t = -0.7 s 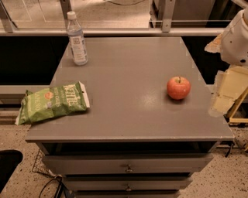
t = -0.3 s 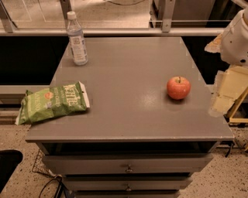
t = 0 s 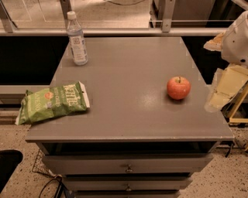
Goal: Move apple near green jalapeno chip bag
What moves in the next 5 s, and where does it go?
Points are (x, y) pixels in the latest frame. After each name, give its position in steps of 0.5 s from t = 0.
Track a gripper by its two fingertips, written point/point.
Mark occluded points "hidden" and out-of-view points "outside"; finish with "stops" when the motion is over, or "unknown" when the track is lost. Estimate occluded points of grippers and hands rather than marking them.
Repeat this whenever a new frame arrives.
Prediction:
red apple: (179, 88) (179, 88) (179, 88) (179, 88) (179, 88) (177, 89) (175, 90) (174, 90) (170, 89) (158, 93) (135, 105)
robot gripper: (204, 46)/(209, 109) (203, 51)/(200, 106) (200, 59)/(193, 107) (196, 68)/(186, 110) (188, 72)/(179, 106) (179, 76)/(172, 99) (175, 78)/(170, 95) (174, 77)/(169, 95) (169, 76)/(164, 95) (157, 78)/(153, 100) (132, 88)/(129, 114)

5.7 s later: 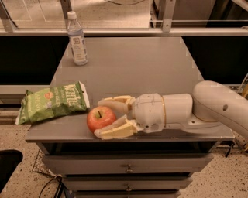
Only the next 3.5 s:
red apple: (102, 120) (94, 112) (93, 105) (97, 104) (100, 103) stops
robot gripper: (98, 103)/(95, 133) (90, 96)/(88, 124) (90, 90)/(88, 116) (93, 89)/(91, 115) (97, 89)/(95, 114) stops

